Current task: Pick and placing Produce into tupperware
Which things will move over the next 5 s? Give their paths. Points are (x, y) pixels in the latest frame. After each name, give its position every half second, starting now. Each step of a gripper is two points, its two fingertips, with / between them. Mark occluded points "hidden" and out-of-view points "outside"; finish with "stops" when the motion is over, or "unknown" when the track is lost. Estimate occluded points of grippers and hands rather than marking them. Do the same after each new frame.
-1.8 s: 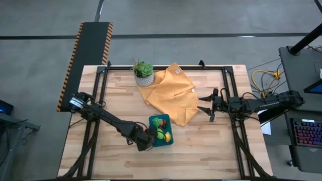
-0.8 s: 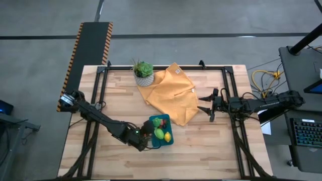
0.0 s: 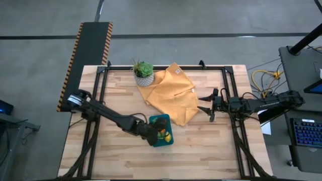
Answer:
robot's left gripper: (164, 127)/(161, 129) (167, 126)/(164, 128) (170, 126)/(165, 129) (176, 113)/(175, 120) (175, 99)/(174, 109) (156, 88)/(156, 98) (112, 78)/(114, 87) (119, 86)/(121, 94) (127, 94)/(129, 101) (129, 101)/(129, 102) (130, 103)/(130, 103)

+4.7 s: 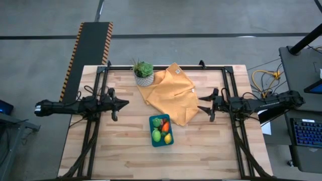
robot's right gripper: (197, 106)/(198, 99) (201, 108)/(200, 104) (202, 110)/(202, 110) (202, 109)/(202, 109) stops

